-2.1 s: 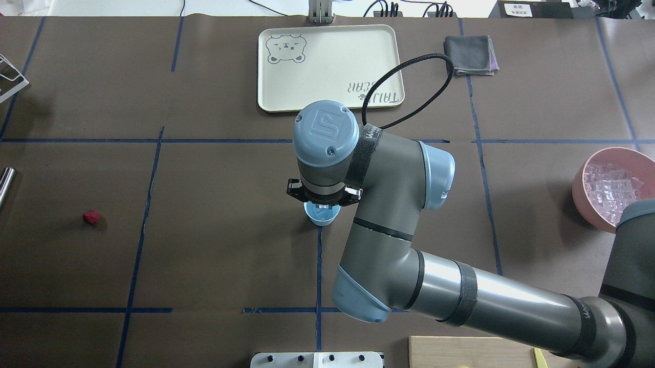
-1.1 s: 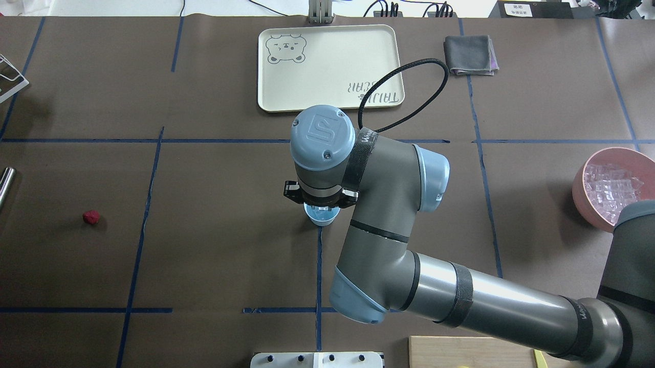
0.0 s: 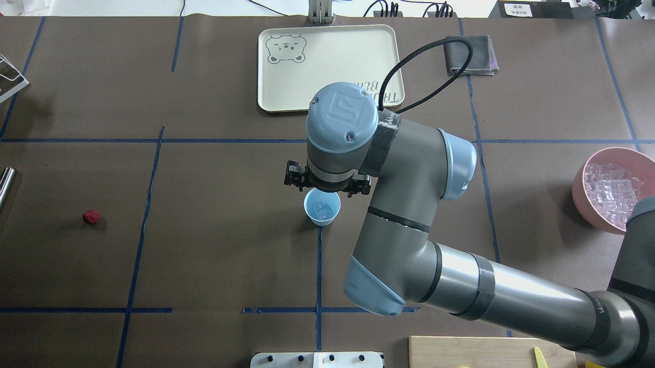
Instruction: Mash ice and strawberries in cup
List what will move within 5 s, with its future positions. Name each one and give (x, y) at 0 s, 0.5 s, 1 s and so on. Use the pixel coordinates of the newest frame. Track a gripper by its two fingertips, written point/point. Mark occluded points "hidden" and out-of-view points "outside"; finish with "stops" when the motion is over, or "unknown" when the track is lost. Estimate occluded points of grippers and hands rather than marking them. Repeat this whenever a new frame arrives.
red strawberry: (91, 217) (91, 217) (91, 217) (91, 217) (91, 217) (91, 217) (91, 217) (91, 217) (93, 218) (114, 210) (179, 193)
robot's left gripper: outside outside (24, 192)/(66, 191) (68, 205)/(106, 204) (77, 210)/(113, 209) (70, 215)/(107, 213) (70, 216)/(104, 215) (76, 216)/(106, 215) (85, 216)/(103, 215) (97, 215)/(110, 214) (175, 191)/(189, 188)
robot's right gripper: (306, 186)/(349, 191) (367, 145)/(411, 150) (463, 103)/(509, 100) (538, 93)/(582, 87) (560, 93)/(604, 87) (560, 91)/(604, 85) (559, 91)/(603, 84) (559, 90)/(603, 84) (559, 91)/(604, 85) (561, 92)/(605, 86) (575, 96)/(619, 90)

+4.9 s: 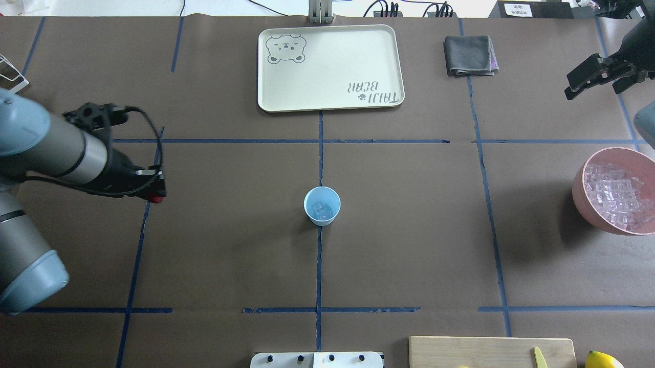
red strawberry: (155, 197) (254, 188) (302, 190) (318, 194) (325, 199) (327, 204) stops
robot's left gripper: (147, 197)/(161, 194) (254, 185)/(269, 180) (314, 193)/(327, 188) (317, 195)/(330, 191) (317, 199)/(331, 194) (319, 204)/(333, 200) (305, 207)/(343, 194) (292, 190)/(331, 177) (224, 165)/(264, 155) (130, 146)/(174, 145) (13, 141)/(58, 149)
robot's right gripper: (568, 95)/(613, 89) (613, 102)/outside outside outside outside outside outside outside outside outside outside

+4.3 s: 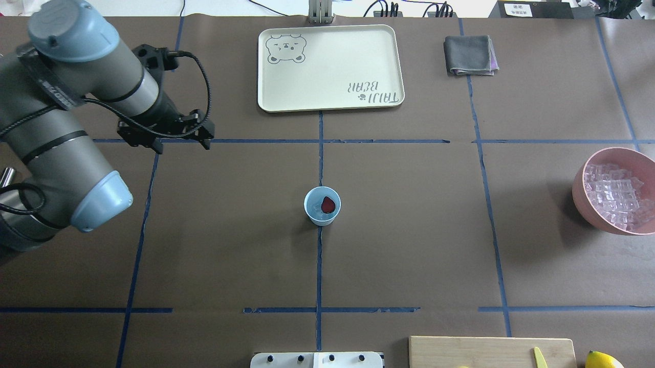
steel muddler with black tip: (0, 206) (0, 206) (0, 206) (0, 206) (0, 206) (0, 206) (0, 206) (0, 206) (0, 205) (4, 199) (21, 168)
robot's left gripper: (164, 151)/(207, 147) (60, 140)/(104, 145) outside/(8, 165) outside outside/(4, 183) outside/(13, 193) outside/(14, 196) outside/(15, 195) outside/(12, 196) (6, 186)/(18, 186) (20, 153)/(33, 155)

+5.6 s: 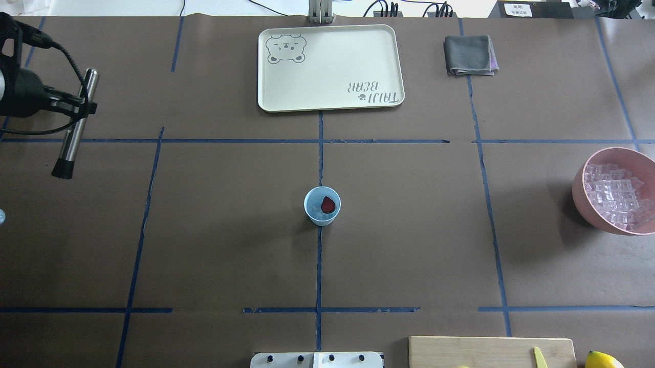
steel muddler with black tip: (77, 124) (155, 106) (218, 111) (251, 138) (270, 160) (286, 170) (302, 172) (314, 173) (318, 175) (318, 178) (318, 180)
robot's left gripper: (85, 103)/(98, 108) (164, 82)/(177, 87) (214, 82)/(228, 86) (251, 122)/(264, 126) (265, 147)/(278, 151) (287, 149)/(301, 156) (299, 148)/(313, 154) (313, 149)/(326, 155) (313, 152)/(326, 158) (316, 155)/(328, 161) (316, 159)/(328, 165)

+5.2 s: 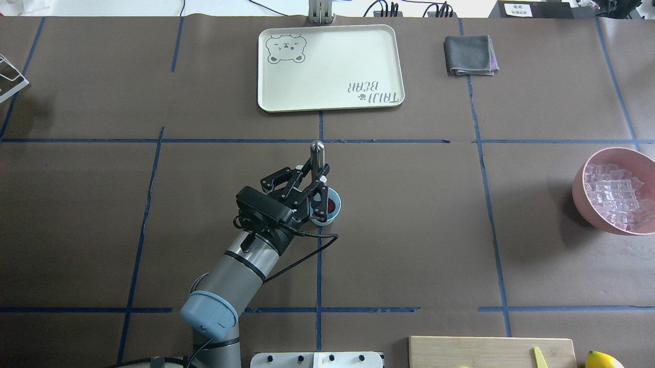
steel muddler with black tip: (318, 181) (318, 182) (318, 175) (315, 150) (277, 111) (226, 88) (160, 114) (70, 142) (29, 177) (2, 201) (0, 203)
robot's left gripper: (316, 160)/(328, 166) (315, 162)/(327, 168) (317, 154)/(329, 160) (311, 131)/(325, 138) (276, 86)/(288, 92) (224, 68)/(235, 68) (159, 96)/(169, 93) (67, 128)/(79, 126) (20, 170)/(32, 171) outside/(10, 191) outside/(5, 193)

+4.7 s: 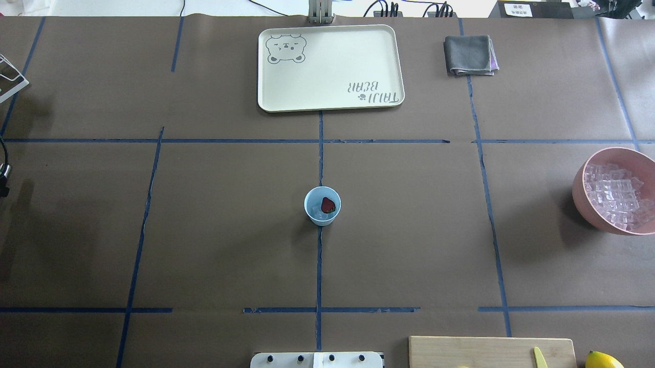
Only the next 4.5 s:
robot's left gripper: outside/(6, 193) outside/(5, 194) outside/(7, 191) outside/(10, 187) outside outside outside outside stops

